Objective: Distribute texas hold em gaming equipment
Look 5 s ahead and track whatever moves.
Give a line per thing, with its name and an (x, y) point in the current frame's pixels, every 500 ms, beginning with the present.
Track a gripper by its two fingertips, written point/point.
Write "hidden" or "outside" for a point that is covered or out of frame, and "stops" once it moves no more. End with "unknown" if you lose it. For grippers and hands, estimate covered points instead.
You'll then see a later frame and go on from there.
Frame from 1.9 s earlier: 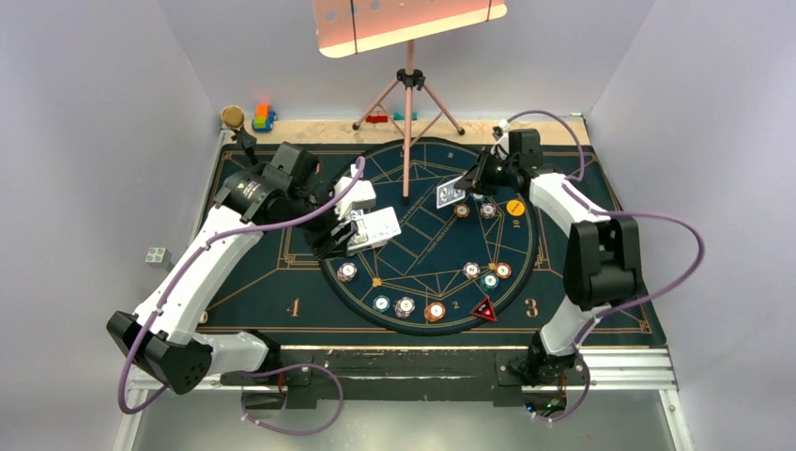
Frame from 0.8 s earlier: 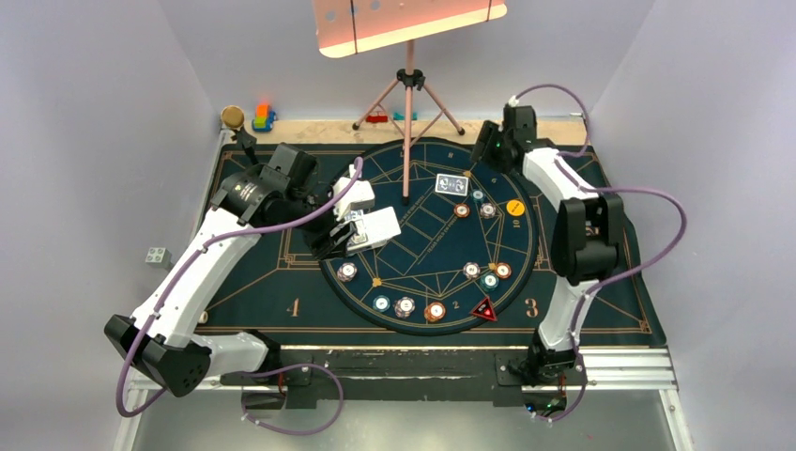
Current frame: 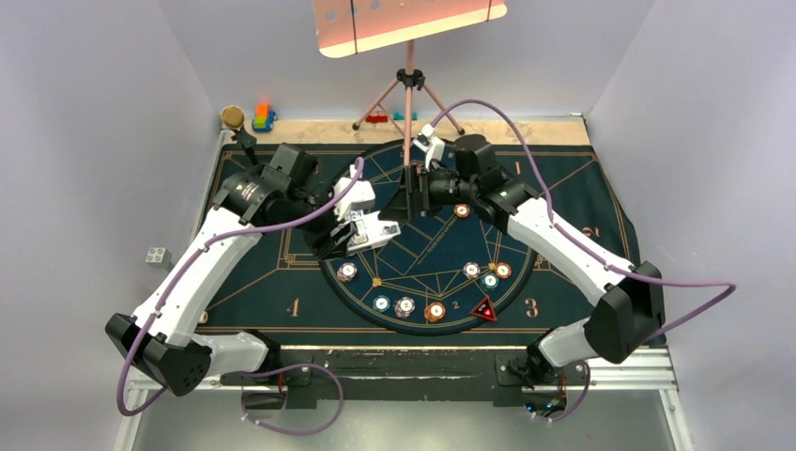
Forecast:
blue-backed playing card: (378, 227) (378, 227) (380, 222) (391, 216) (418, 212) (408, 194) (391, 177) (391, 177) hidden (391, 177) hidden
left gripper: (357, 224)/(362, 244) (357, 224)/(362, 244) (356, 224)/(361, 244) (356, 224)/(361, 244) (355, 223)/(360, 243) (354, 223)/(359, 243) (354, 223)/(359, 243) (354, 224)/(359, 244) (351, 229)/(356, 249) (345, 236)/(350, 255) (343, 238)/(348, 257)
right gripper: (379, 214)/(391, 223) (372, 225)/(379, 232) (381, 220)/(384, 225) (394, 214)/(395, 218) (422, 198)/(424, 202) (436, 212)/(439, 217) (436, 224)/(441, 231) (405, 198)/(413, 206) (377, 188)/(389, 197) (359, 184)/(375, 193) (359, 183)/(377, 191)

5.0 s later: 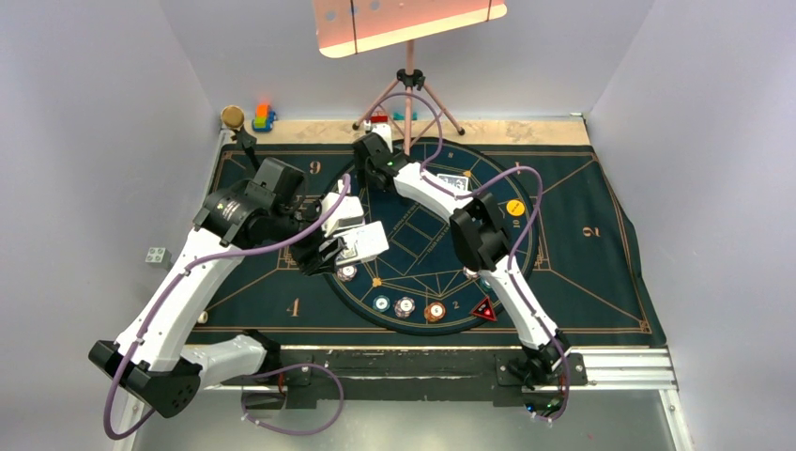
right gripper: (359, 183)/(377, 191) (358, 183)/(376, 192) (366, 189)/(382, 198) (374, 195)/(389, 204) (385, 200)/(398, 208) (394, 195)/(408, 205) (403, 190)/(417, 202) (398, 187)/(415, 201) (369, 187)/(385, 195) (372, 186)/(388, 193) (381, 188)/(396, 191)

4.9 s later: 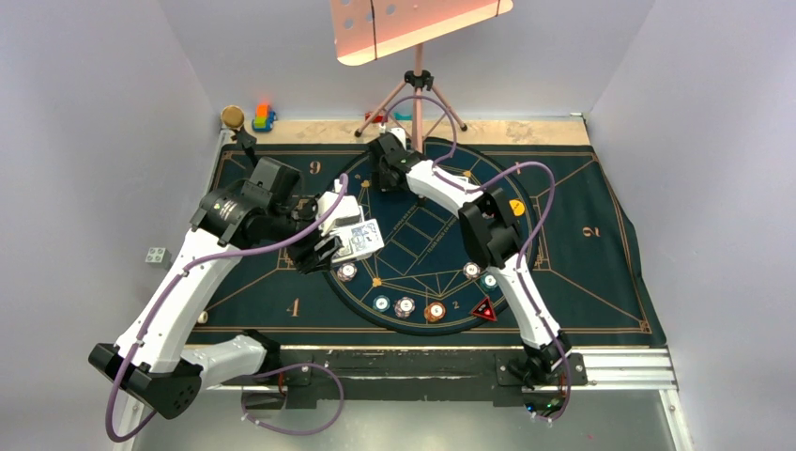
blue-backed playing card: (391, 178) (392, 181) (402, 208) (444, 252) (459, 269) stops
blue-backed playing card: (362, 237) (362, 237) (361, 237) (360, 239) (359, 240) (360, 242) (365, 235) (367, 233) (377, 226) (381, 222) (393, 213)
right gripper: (381, 188)/(396, 191) (384, 191)/(398, 192) (396, 218)/(408, 219) (436, 261)/(448, 262) (450, 275)/(468, 275) (430, 238)/(438, 248) (373, 223)/(387, 232) (359, 228)/(371, 234) (379, 219)/(381, 223) (389, 213)/(391, 216) (404, 202)/(405, 206)

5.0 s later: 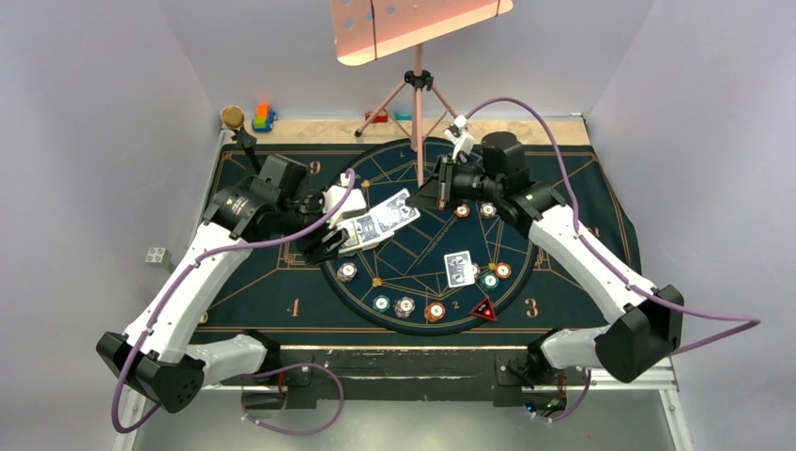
blue-backed playing card: (394, 212) (399, 195) (371, 200) (356, 203) (353, 209) hidden hidden hidden hidden hidden hidden
right gripper: (405, 201)/(407, 204) (409, 185)/(411, 189) (376, 190)/(378, 194) (360, 192)/(366, 198) (365, 193)/(378, 204) (375, 190)/(391, 203) (371, 213)/(385, 223) (368, 226)/(378, 232) (369, 228)/(374, 232) (376, 222)/(379, 226) (383, 217)/(384, 221)

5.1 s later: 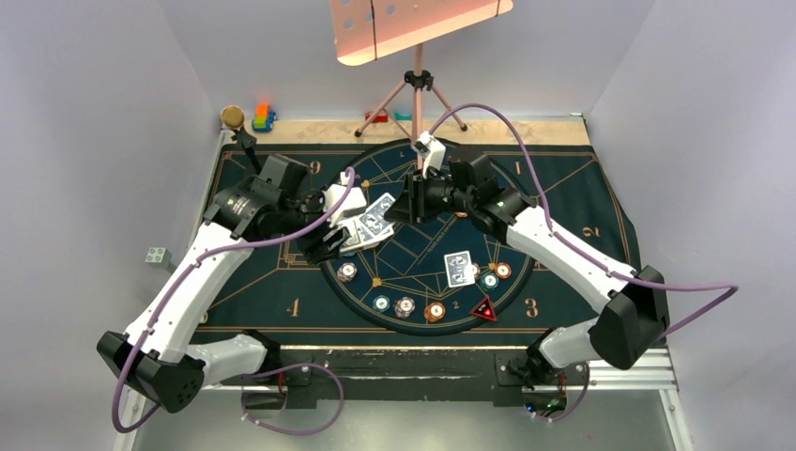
blue-backed playing card: (378, 217) (386, 207) (417, 179) (441, 165) (452, 167) (454, 179) (454, 179) hidden hidden hidden hidden
right gripper: (384, 216)/(386, 219) (394, 202)/(395, 206) (426, 175)/(427, 179) (447, 161)/(450, 165) (457, 159)/(464, 166) (455, 163)/(470, 175) (424, 166)/(439, 176) (386, 204)/(401, 211) (375, 213)/(387, 221) (367, 215)/(379, 222) (373, 209)/(380, 214)

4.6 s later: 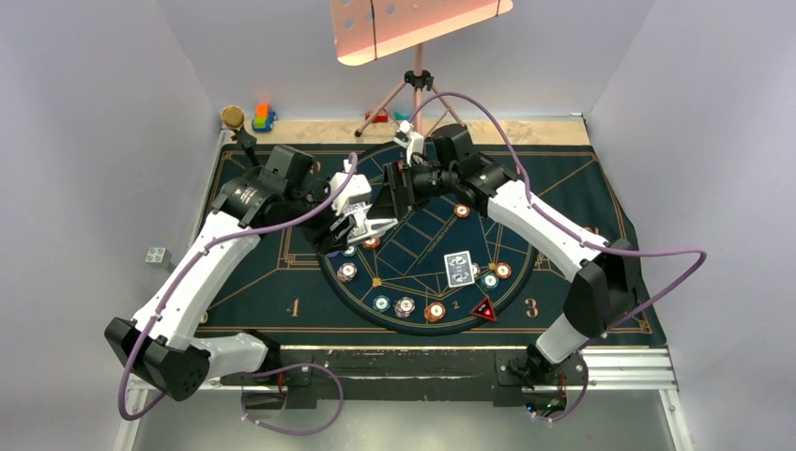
blue-backed playing card: (376, 218) (378, 213) (384, 211) (391, 207) (415, 198) (447, 226) (461, 254) stops
right gripper: (366, 214)/(377, 222) (376, 207)/(381, 212) (385, 201)/(387, 205) (395, 194)/(397, 198) (421, 186)/(423, 190) (453, 215)/(455, 219) (461, 229)/(467, 236) (453, 210)/(465, 220) (425, 202)/(439, 213) (398, 208)/(411, 218) (374, 214)/(387, 223)

